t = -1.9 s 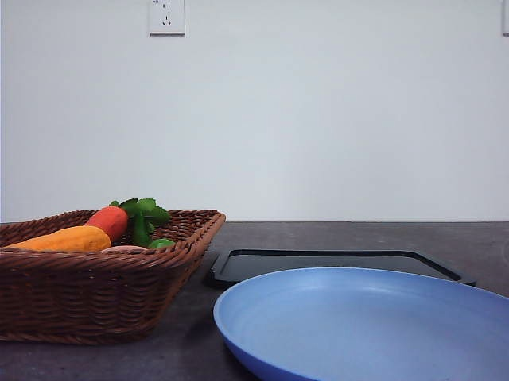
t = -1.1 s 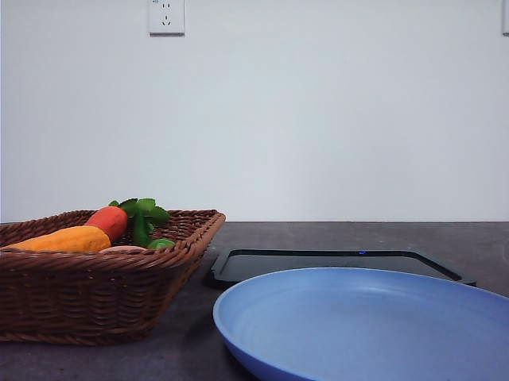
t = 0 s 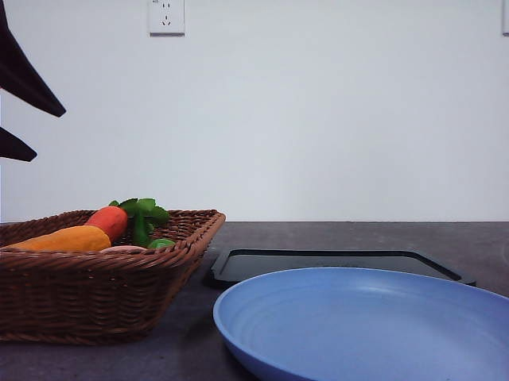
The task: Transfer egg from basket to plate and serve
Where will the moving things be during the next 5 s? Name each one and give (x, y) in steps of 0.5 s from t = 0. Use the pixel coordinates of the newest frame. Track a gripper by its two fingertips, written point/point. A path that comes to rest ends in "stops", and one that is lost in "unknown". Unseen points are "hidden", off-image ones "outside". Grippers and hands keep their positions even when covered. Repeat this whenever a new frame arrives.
brown egg: (124, 267) (124, 267) (124, 267) (124, 267) (124, 267) (124, 267) (122, 270) (113, 252) (200, 156) (307, 83) (335, 169)
blue plate: (379, 330) (376, 330) (370, 328) (398, 300) (396, 237) (396, 218) (396, 218) (395, 214) (389, 237) (383, 262) (381, 255)
robot's left gripper: (37, 149)/(58, 114) (38, 148)/(59, 114) (34, 153)/(58, 115) (55, 145)/(82, 110) (115, 205)/(136, 197) (138, 266)/(155, 271) (138, 284)/(152, 290) (133, 289)/(139, 291) (170, 150)/(178, 145) (340, 97)/(355, 84) (367, 237)/(392, 234)
robot's right gripper: outside (485, 296)/outside (480, 328)/(480, 328) outside outside outside outside outside outside (503, 240)/(503, 240) (503, 237)/(503, 237)

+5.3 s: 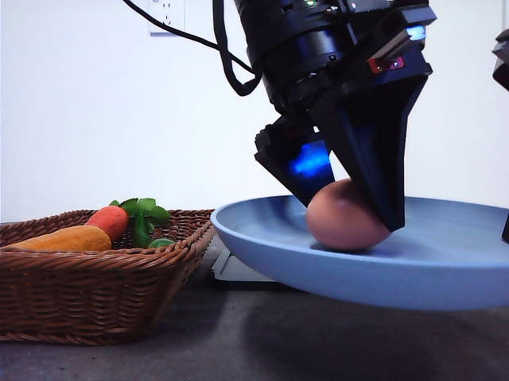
brown egg: (349, 215) (354, 227) (363, 237) (356, 244) (371, 243) stops
blue plate: (380, 252) (367, 248) (338, 246) (330, 254) stops
robot's left gripper: (369, 235)/(413, 230) (290, 2)/outside outside outside outside outside (23, 24)/(23, 24) outside outside outside outside
robot's right gripper: (502, 238)/(502, 238) (459, 243)/(459, 243) (403, 245)/(403, 245) (386, 253)/(402, 264) (399, 189)/(399, 189) (421, 84)/(421, 84) (452, 88)/(452, 88) (457, 110)/(457, 110) stops

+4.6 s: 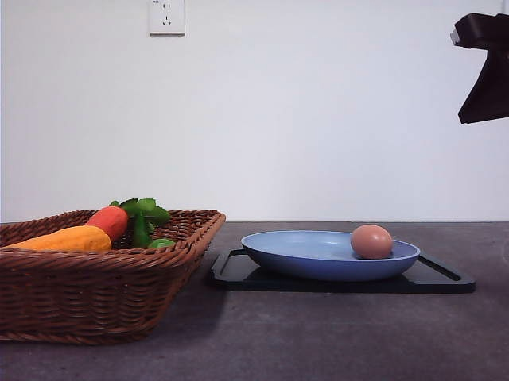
robot's right gripper: (457, 109)/(457, 109) (457, 109)/(457, 109) (469, 99)/(469, 99) outside outside outside stops

